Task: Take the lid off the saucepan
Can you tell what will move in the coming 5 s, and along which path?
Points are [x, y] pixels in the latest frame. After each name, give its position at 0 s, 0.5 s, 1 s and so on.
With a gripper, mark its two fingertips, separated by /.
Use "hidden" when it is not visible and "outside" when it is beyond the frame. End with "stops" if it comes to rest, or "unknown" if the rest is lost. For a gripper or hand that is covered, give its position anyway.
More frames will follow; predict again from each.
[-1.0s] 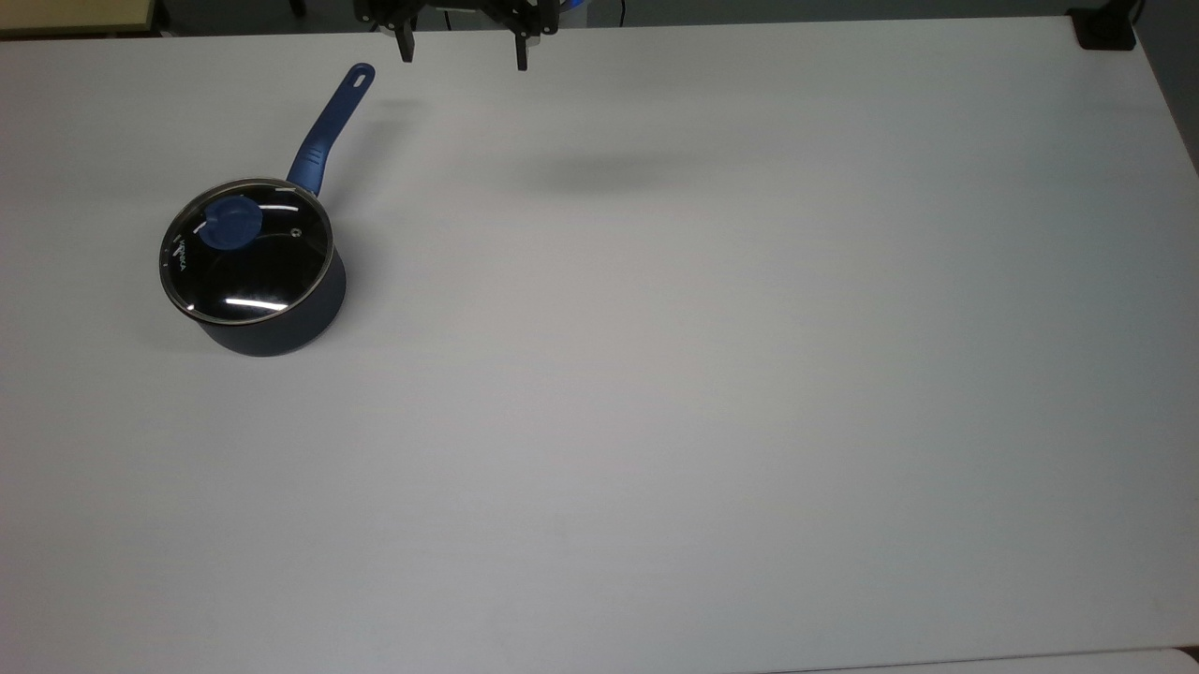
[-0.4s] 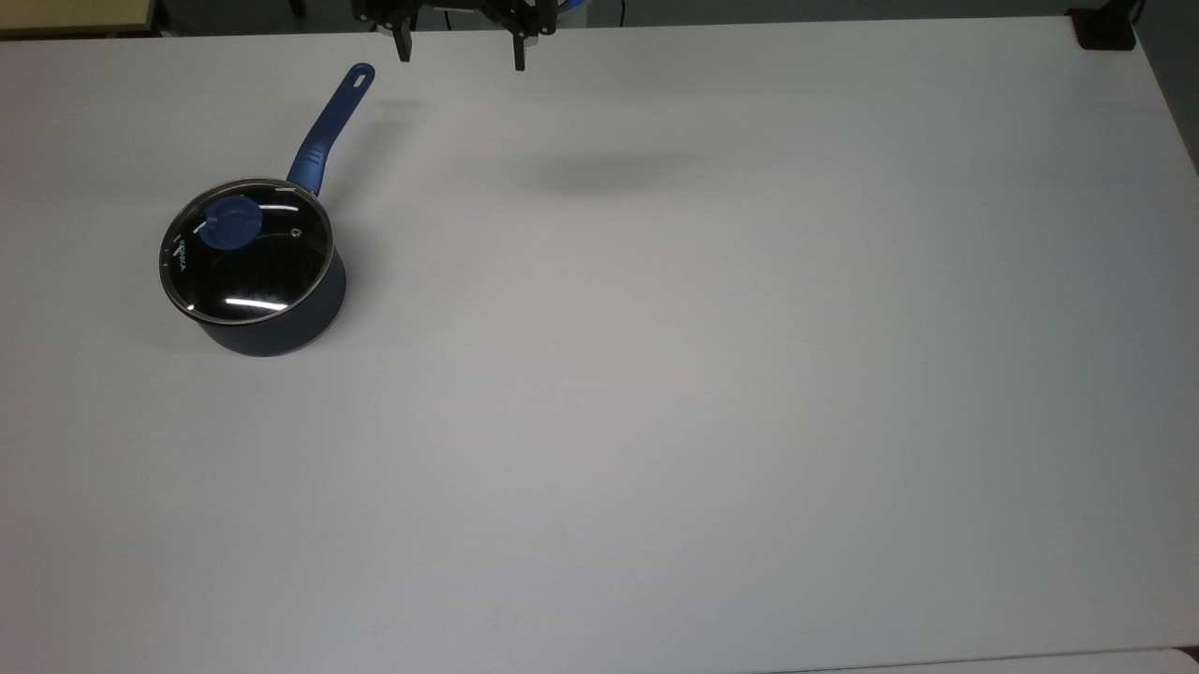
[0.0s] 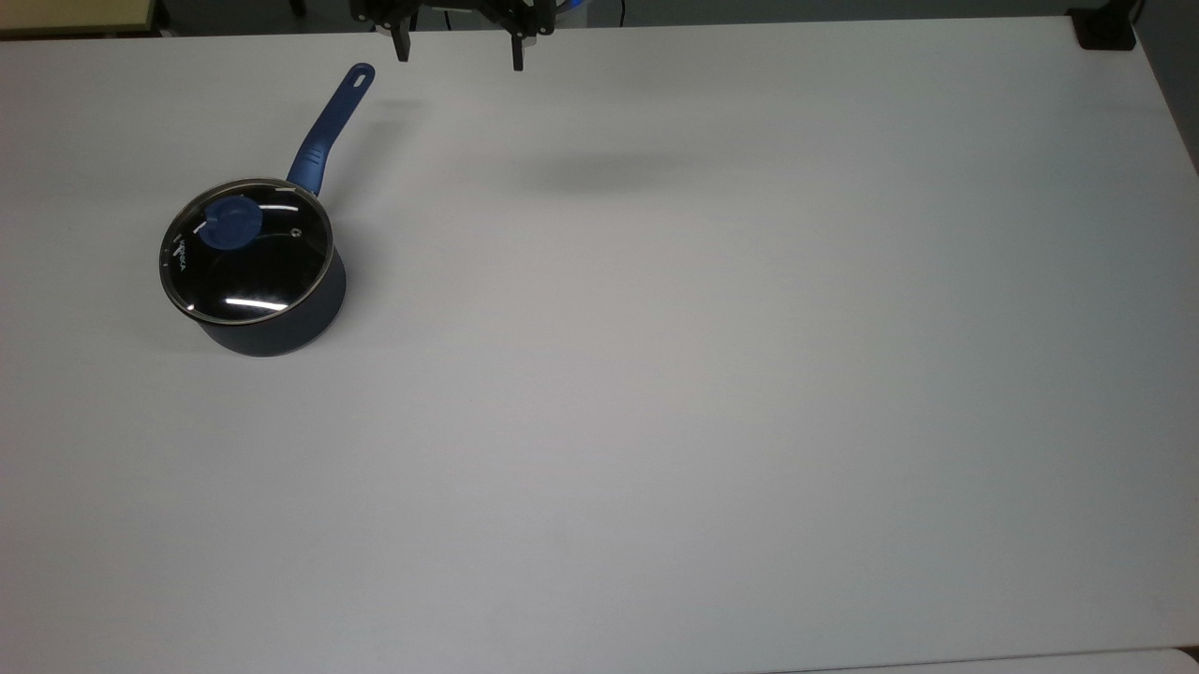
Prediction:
glass lid with blue knob: [245, 249] [245, 249] [245, 249] [245, 249] [245, 249] [245, 249] [247, 250] [255, 246] [345, 224] [508, 200] [555, 214]
gripper: [407, 55]/[513, 66] [353, 48]/[457, 64] [233, 93]/[331, 111] [143, 155]/[238, 165] [163, 206]/[252, 214] [181, 220]/[265, 230] [208, 229]/[276, 237] [208, 226]/[263, 233] [304, 202]/[363, 204] [484, 189]/[540, 186] [540, 205]/[591, 201]

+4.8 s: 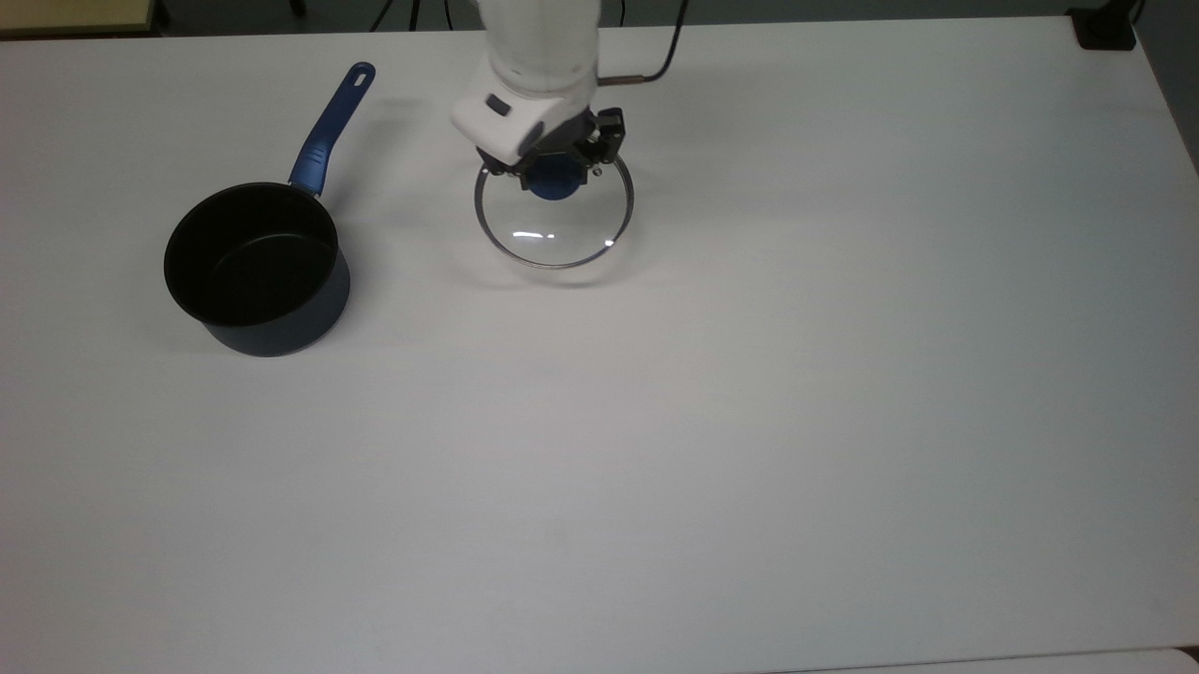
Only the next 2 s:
glass lid with blue knob: [555, 200] [555, 230] stops
gripper: [531, 194]/[584, 190] [536, 226]/[586, 223] [533, 231]/[583, 229] [499, 196]/[582, 196] [466, 97]/[565, 105]

